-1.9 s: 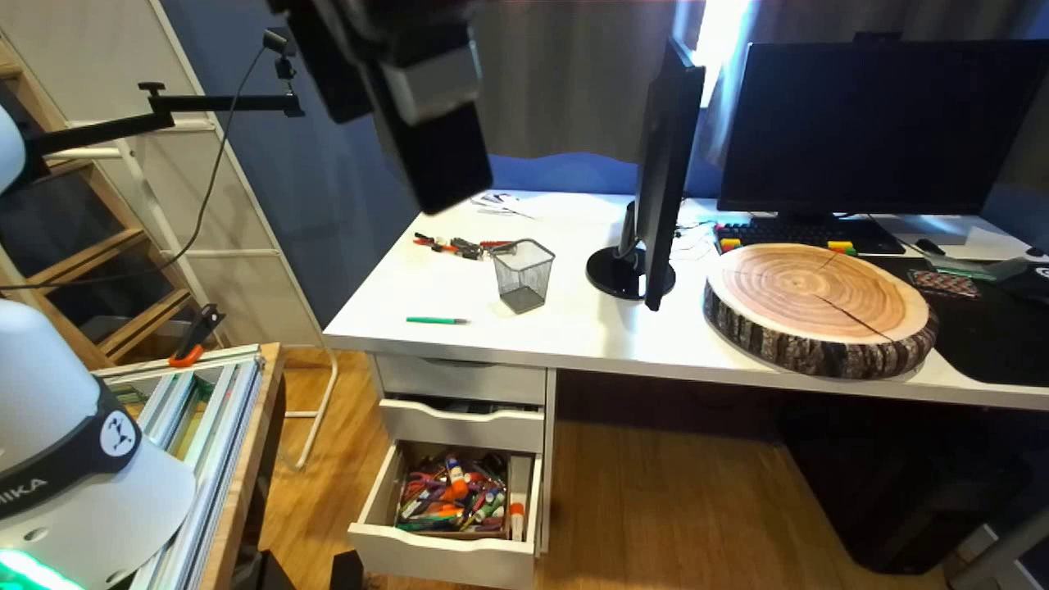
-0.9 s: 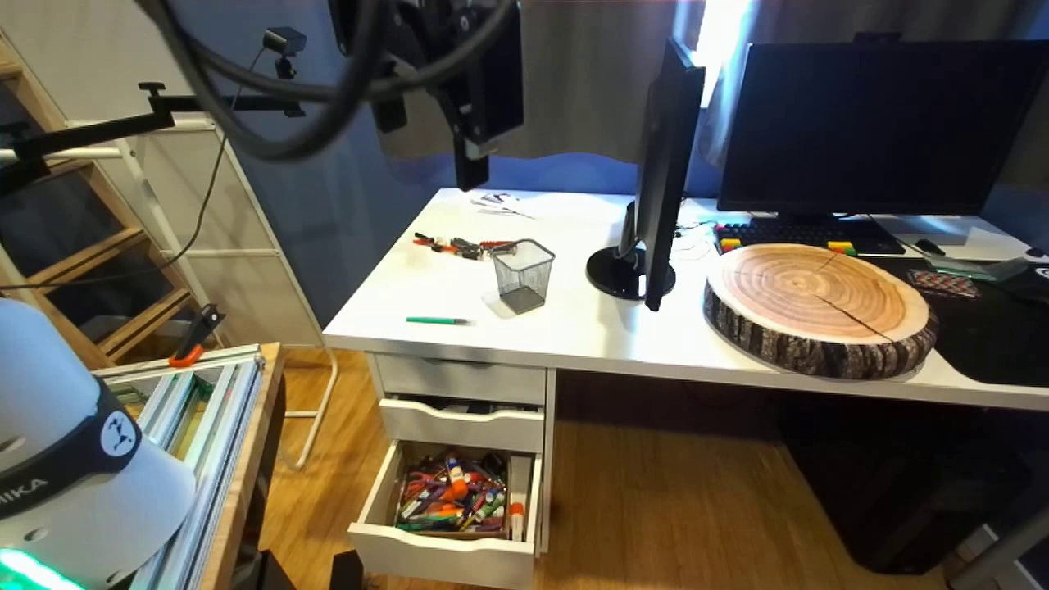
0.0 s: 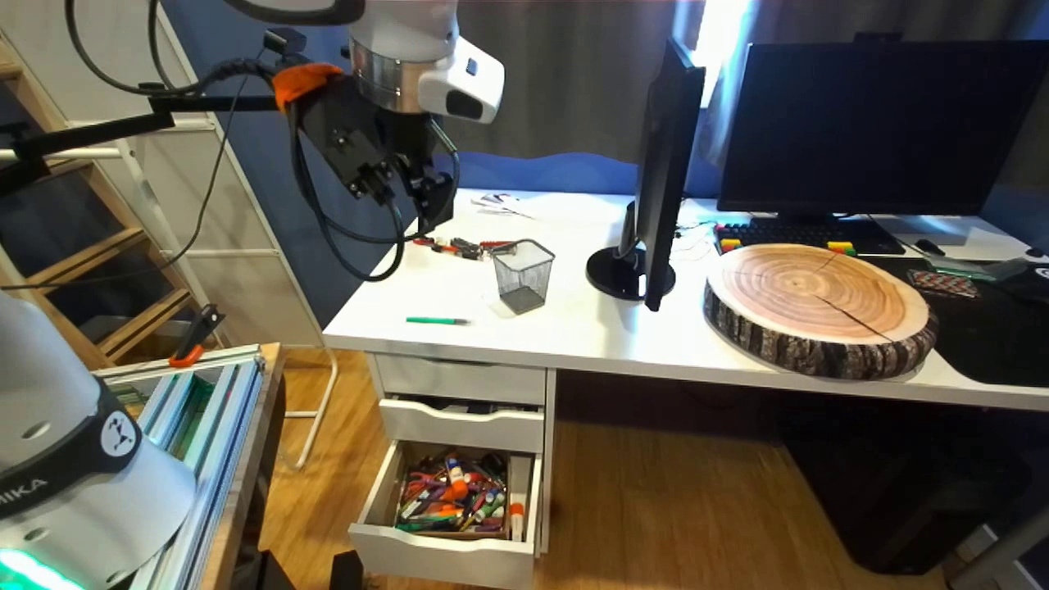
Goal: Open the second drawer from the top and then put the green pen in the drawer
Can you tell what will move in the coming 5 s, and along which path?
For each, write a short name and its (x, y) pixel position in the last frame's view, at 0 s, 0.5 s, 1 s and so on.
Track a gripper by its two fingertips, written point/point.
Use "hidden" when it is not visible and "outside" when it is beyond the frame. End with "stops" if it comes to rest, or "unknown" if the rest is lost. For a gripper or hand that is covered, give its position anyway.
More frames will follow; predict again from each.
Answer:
gripper: (426, 232)/(388, 185) (422, 278)/(391, 231) (423, 277)/(392, 230) (423, 277)/(392, 230) (412, 308)/(384, 261) (392, 360)/(375, 313) (401, 391)/(389, 342) (410, 425)/(405, 376) (412, 426)/(408, 377) (429, 436)/(428, 386) (437, 444)/(441, 396)

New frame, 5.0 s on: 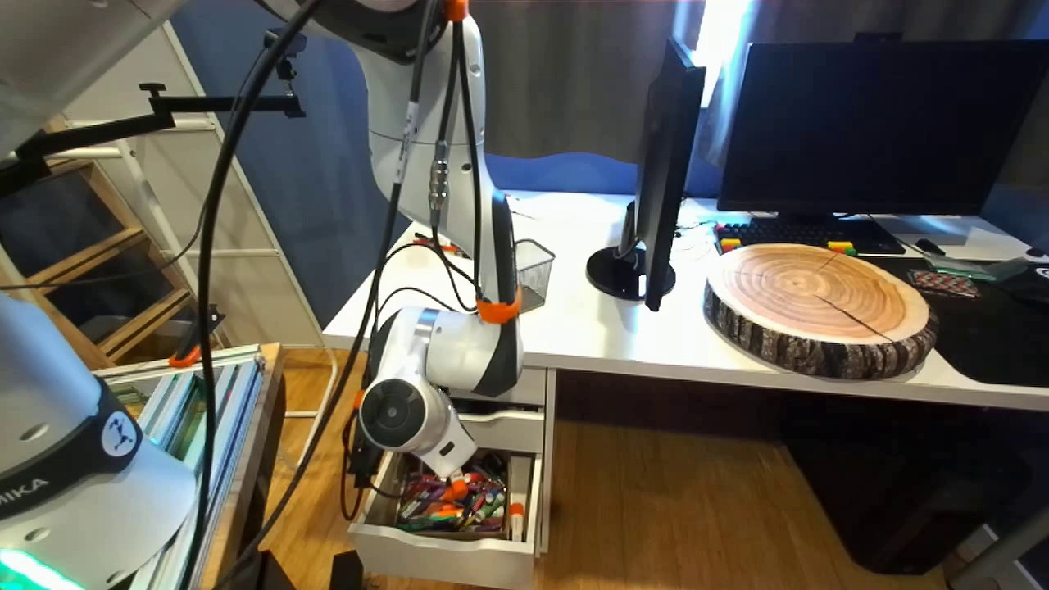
white drawer with calculator: (462, 423) (462, 423) (462, 423) (462, 423) (462, 424) (460, 431) (455, 444) stops
gripper: (437, 444)/(441, 396) (442, 449)/(449, 403) (444, 455)/(453, 410) (447, 455)/(457, 411) (447, 457)/(457, 413) (448, 465)/(457, 420) (450, 511)/(460, 462) (464, 516)/(473, 464) (485, 492)/(490, 440) (498, 442)/(496, 391) (476, 366)/(470, 319)

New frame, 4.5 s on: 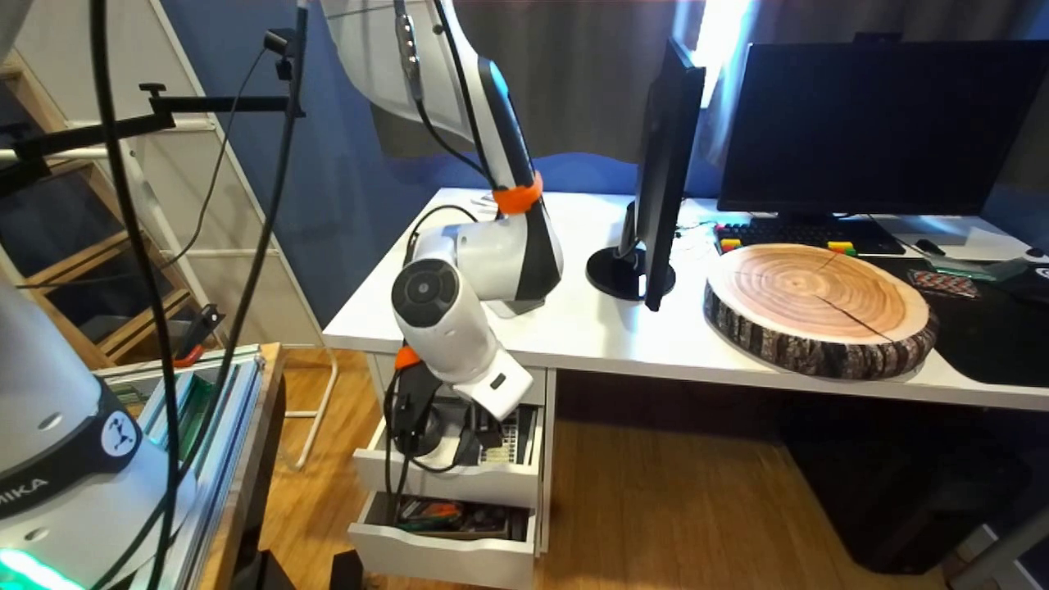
green pen: hidden (436, 321) (436, 321) (436, 321) (436, 321) (436, 321) (442, 325) (454, 345) (453, 369) (434, 379) hidden
gripper: (497, 438)/(495, 387) (473, 362)/(468, 316) (446, 322)/(440, 278) (440, 320)/(433, 279) (444, 327)/(434, 289) (450, 332)/(442, 306) (457, 328)/(455, 322) (478, 343)/(477, 338) (465, 373)/(465, 368) (449, 381)/(450, 374) (446, 387)/(448, 357)

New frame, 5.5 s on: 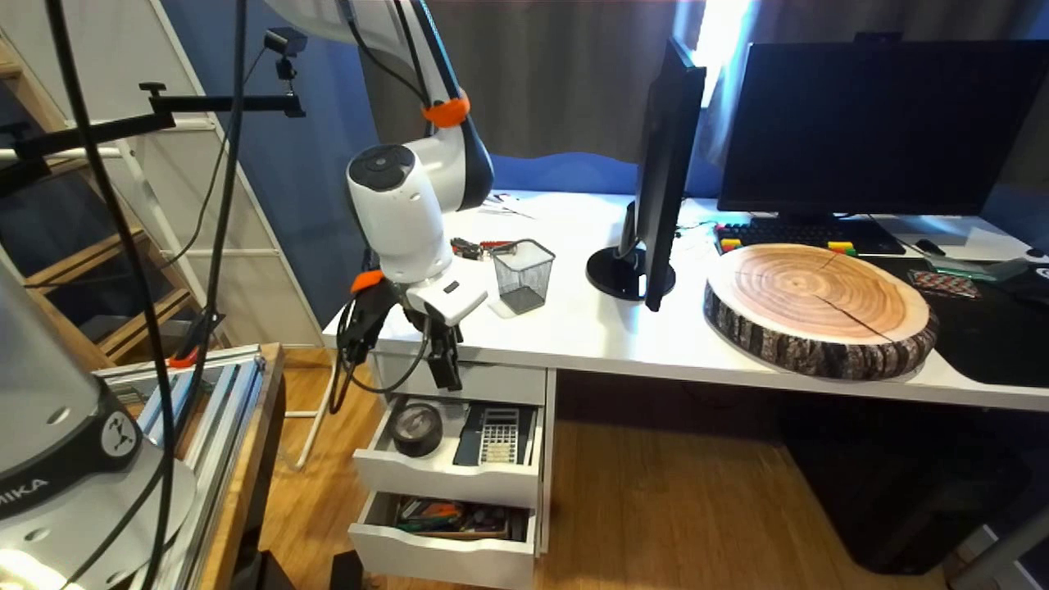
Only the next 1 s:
gripper: (455, 387)/(457, 344) (458, 372)/(452, 329) (437, 366)/(427, 322)

